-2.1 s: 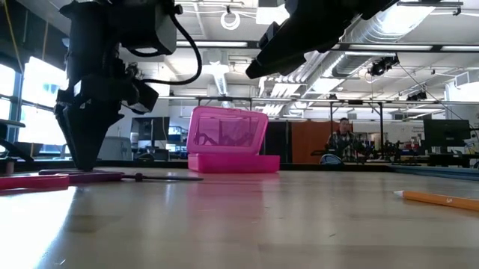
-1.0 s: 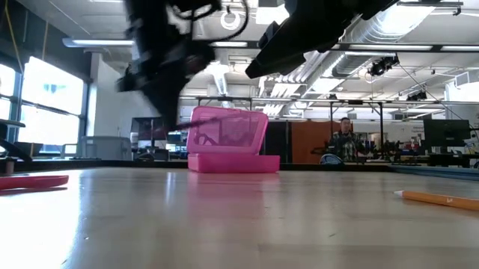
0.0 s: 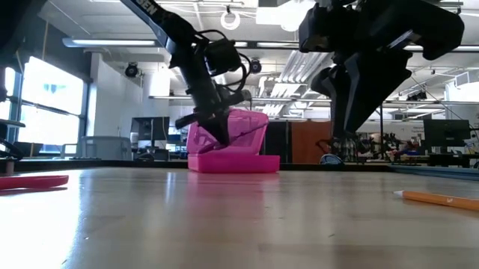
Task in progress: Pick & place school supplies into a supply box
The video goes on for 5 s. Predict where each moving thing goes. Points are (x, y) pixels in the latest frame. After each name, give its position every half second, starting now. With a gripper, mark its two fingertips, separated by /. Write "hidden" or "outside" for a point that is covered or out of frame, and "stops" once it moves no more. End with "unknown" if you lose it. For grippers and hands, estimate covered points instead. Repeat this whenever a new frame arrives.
red marker: (27, 182) (27, 182) (27, 182) (27, 182) (27, 182) (27, 182) (27, 182) (30, 182) (45, 180) (112, 172) (184, 148)
robot's left gripper: (227, 144)/(228, 144) (223, 148)/(224, 147) (215, 148)/(221, 148) (225, 129)/(230, 128) (191, 61)/(192, 60) (96, 11)/(97, 8) outside outside (12, 185)/(17, 185) (117, 169)/(123, 170) (191, 150)/(196, 150)
robot's right gripper: (346, 133)/(337, 135) (346, 132)/(336, 135) (346, 132)/(336, 135) (346, 132)/(335, 135) (346, 132)/(336, 135) (346, 133)/(335, 135) (340, 127)/(330, 131) (339, 127)/(329, 130) (336, 125)/(325, 128) stops

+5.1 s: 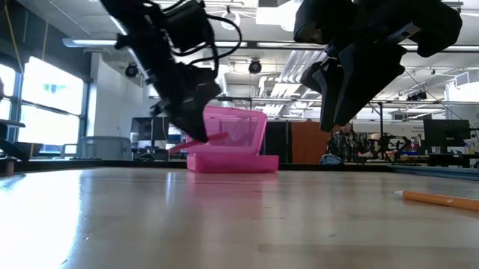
red marker: (198, 142) (208, 143) (219, 144) hidden hidden hidden hidden hidden hidden hidden hidden
robot's left gripper: (201, 141)/(206, 141) (224, 131)/(227, 131) (221, 142)/(224, 143) (221, 139)/(227, 142) (232, 128)/(237, 130) (178, 90)/(179, 86) (104, 55)/(100, 49) outside outside outside outside

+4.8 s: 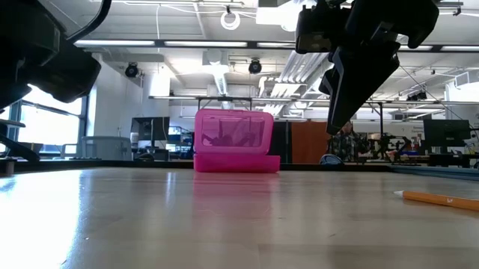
black marker: hidden hidden (43, 192) (89, 187) (178, 152) (217, 130) (219, 148) hidden hidden hidden hidden
robot's left gripper: outside outside (49, 189)/(52, 188) (108, 183)/(110, 183) (193, 158)/(195, 157) (230, 116)/(231, 116) (227, 145)/(227, 146) (227, 147)/(229, 151) (242, 122)/(245, 126) (231, 76)/(232, 75) (220, 42)/(222, 40)
robot's right gripper: (334, 126)/(330, 131) (335, 126)/(330, 131) (335, 126)/(330, 131) (335, 126)/(330, 131) (337, 128)/(331, 132) (367, 139)/(357, 141) (367, 140)/(357, 141) (364, 138)/(354, 139) (342, 131)/(341, 136) (453, 89)/(429, 100) (456, 115)/(444, 124)

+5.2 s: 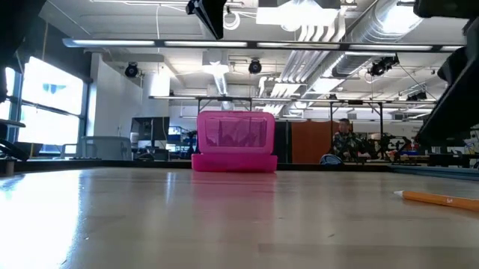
orange pencil: (445, 200) (461, 200) (467, 199) (466, 199) (464, 198) (423, 191) (340, 169) (275, 140) (242, 130) (236, 142) (231, 143)
robot's left gripper: (219, 40)/(221, 38) (218, 40)/(220, 39) (218, 40)/(220, 39) (218, 40)/(220, 39) (218, 40)/(220, 39) (219, 40)/(221, 39) (222, 39)/(224, 38) (203, 9)/(205, 8) outside stops
robot's right gripper: (427, 138)/(422, 141) (387, 191)/(388, 187) (455, 177)/(458, 172) (445, 185)/(453, 182) (457, 208)/(465, 204) (366, 182)/(366, 181) (281, 166)/(281, 166) (221, 116)/(221, 115) (212, 109)/(212, 109) (213, 129)/(213, 129) (212, 133)/(214, 130)

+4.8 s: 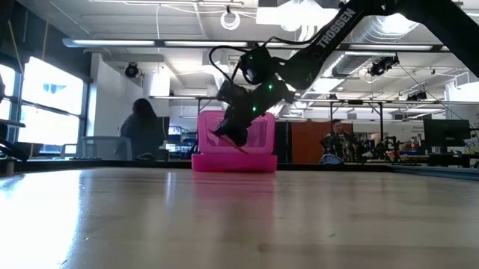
dark pen: hidden hidden hidden hidden hidden hidden (282, 99) (256, 128) hidden hidden hidden
robot's left gripper: outside outside outside outside (208, 4)/(211, 2) (208, 5)/(211, 3) (204, 8)/(206, 6) (205, 6)/(206, 4) stops
robot's right gripper: (214, 133)/(215, 133) (214, 124)/(217, 119) (291, 84)/(293, 84) outside outside outside (321, 121)/(322, 121) (239, 123)/(239, 123) (241, 147)/(242, 146) (261, 126)/(262, 123) (424, 54)/(422, 59)

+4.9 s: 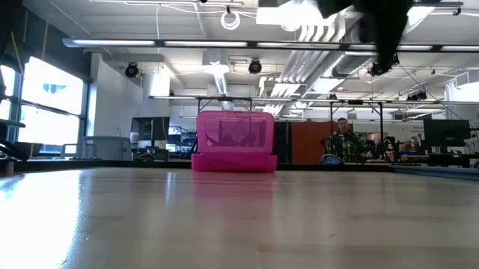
yellow highlighter: hidden hidden hidden hidden (474, 172) (425, 165) (342, 153) (260, 141) (245, 141) hidden hidden
robot's right gripper: (375, 73)/(374, 76) outside outside outside outside (377, 142)/(378, 142) (265, 132)/(266, 133) (251, 136)/(252, 137) (250, 131)/(251, 133) (251, 127)/(254, 133) (225, 54)/(225, 64)

